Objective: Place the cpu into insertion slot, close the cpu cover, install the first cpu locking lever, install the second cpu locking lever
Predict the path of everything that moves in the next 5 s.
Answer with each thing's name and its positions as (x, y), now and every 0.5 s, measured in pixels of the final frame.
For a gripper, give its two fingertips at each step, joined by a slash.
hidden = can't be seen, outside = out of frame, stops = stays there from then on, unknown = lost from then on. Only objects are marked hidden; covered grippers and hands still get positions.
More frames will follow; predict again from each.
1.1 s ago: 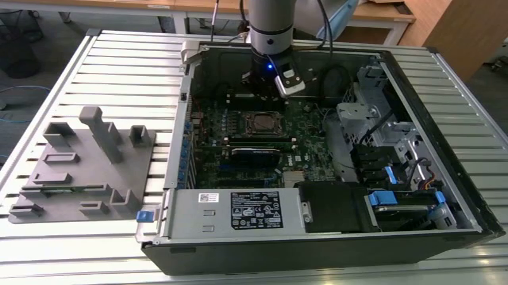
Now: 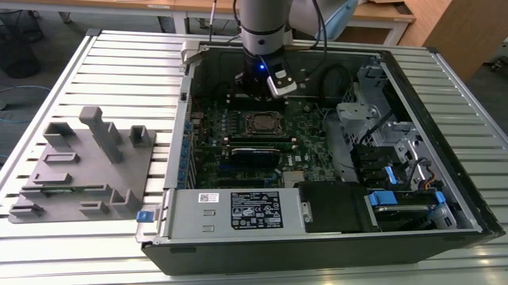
gripper: (264, 112)/(263, 112) (263, 112)/(262, 112) (262, 113)/(262, 113) (260, 116)/(260, 116) (259, 117)/(258, 117) (258, 118)/(258, 118) (258, 120)/(258, 120) (259, 123)/(259, 123) stops

